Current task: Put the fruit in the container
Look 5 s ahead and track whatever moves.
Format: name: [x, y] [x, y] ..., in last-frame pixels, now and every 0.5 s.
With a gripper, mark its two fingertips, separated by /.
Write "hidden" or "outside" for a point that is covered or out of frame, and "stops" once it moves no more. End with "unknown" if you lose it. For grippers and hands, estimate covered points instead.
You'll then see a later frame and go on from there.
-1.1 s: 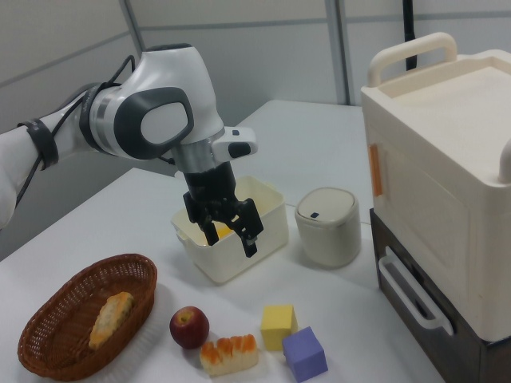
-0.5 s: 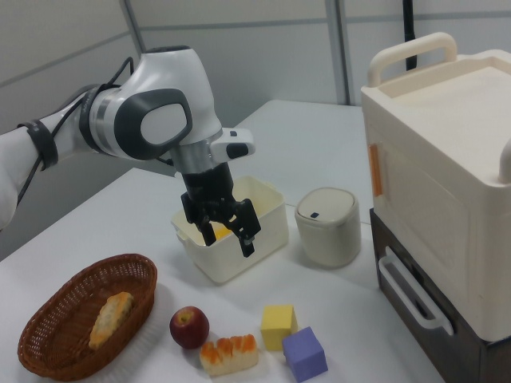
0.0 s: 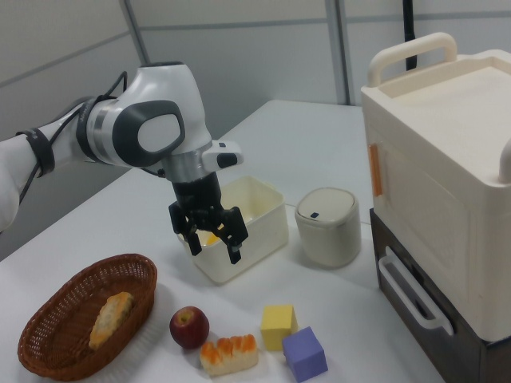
red apple: [189, 327] [189, 327] [189, 327] [189, 327] [190, 325] [203, 297] [209, 275] [215, 252] [221, 235] [228, 235] [234, 236]
gripper: [236, 261]/[200, 254] [221, 281]/[181, 278] [208, 307]/[169, 304] [202, 324]/[164, 321] [207, 323]/[173, 321] [216, 296]/[186, 294] [217, 240]/[192, 231] [205, 211]/[186, 197] [210, 216]/[189, 199] [216, 236]/[185, 228] [242, 245]/[210, 235]

